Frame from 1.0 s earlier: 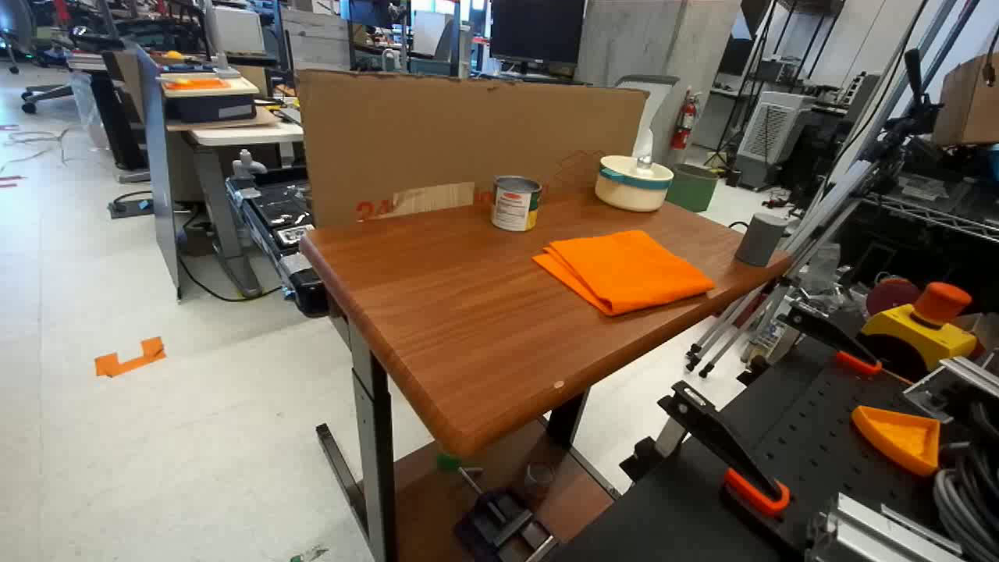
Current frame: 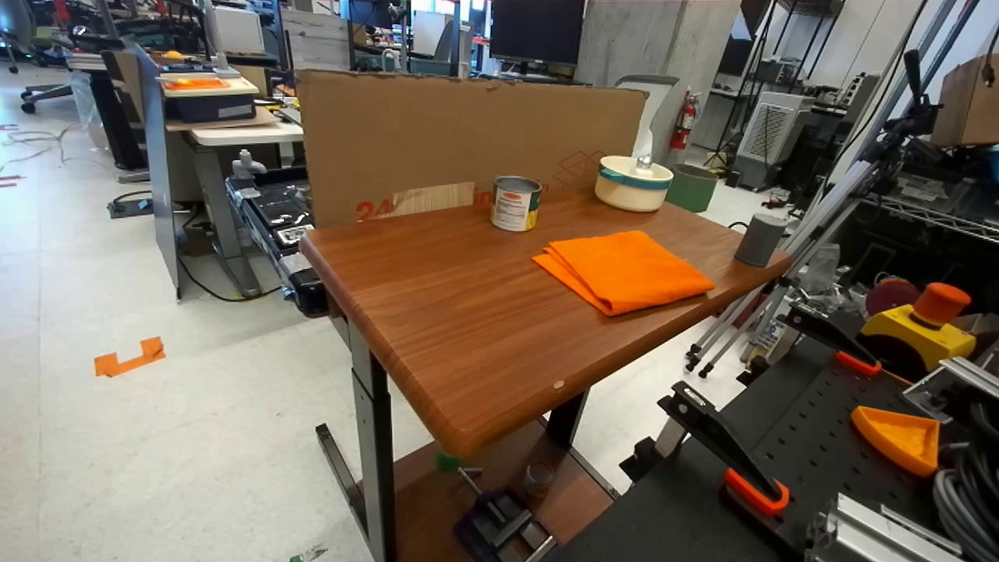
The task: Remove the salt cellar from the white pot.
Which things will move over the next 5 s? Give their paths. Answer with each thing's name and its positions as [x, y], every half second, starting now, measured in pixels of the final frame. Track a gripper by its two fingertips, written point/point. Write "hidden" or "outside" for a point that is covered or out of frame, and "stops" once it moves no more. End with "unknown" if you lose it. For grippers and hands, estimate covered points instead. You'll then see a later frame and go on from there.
white salt cellar: [638, 178] [638, 178] [638, 178] [638, 178] [638, 178] [638, 178] [638, 178] [638, 178] [645, 166] [658, 143] [680, 125]
gripper: outside outside outside outside [695, 63]/[650, 43] [676, 118]/[632, 106] [670, 152]/[624, 143] [661, 165]/[619, 157] [650, 171]/[634, 168] [664, 140]/[648, 139] [700, 105]/[684, 103]

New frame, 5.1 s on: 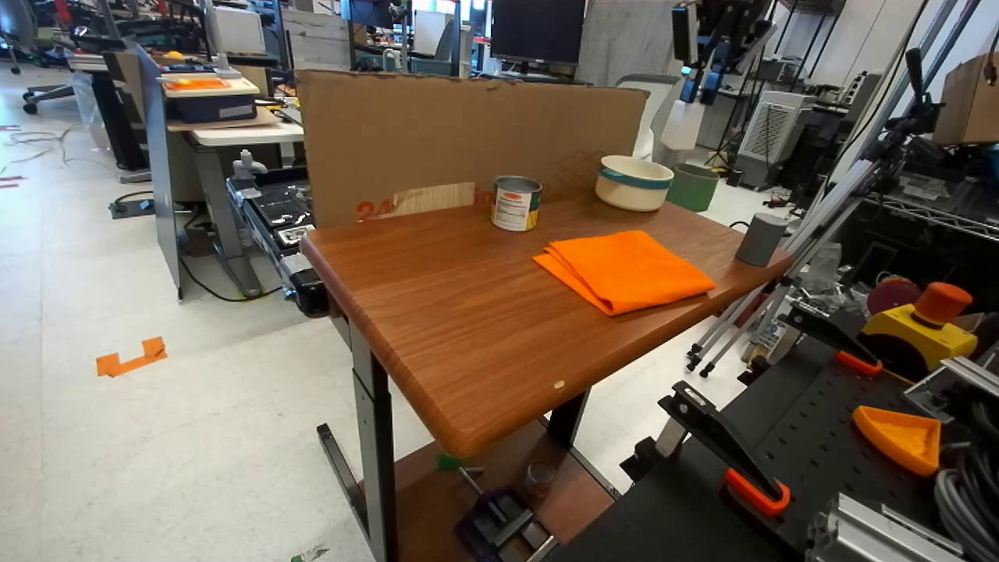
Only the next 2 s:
white salt cellar: [684, 123] [680, 144] [677, 175] [672, 198] [673, 211]
gripper: [704, 105]/[688, 103] [704, 125]/[689, 121] [697, 163]/[683, 160] [691, 186]/[677, 185] [693, 194]/[666, 190]

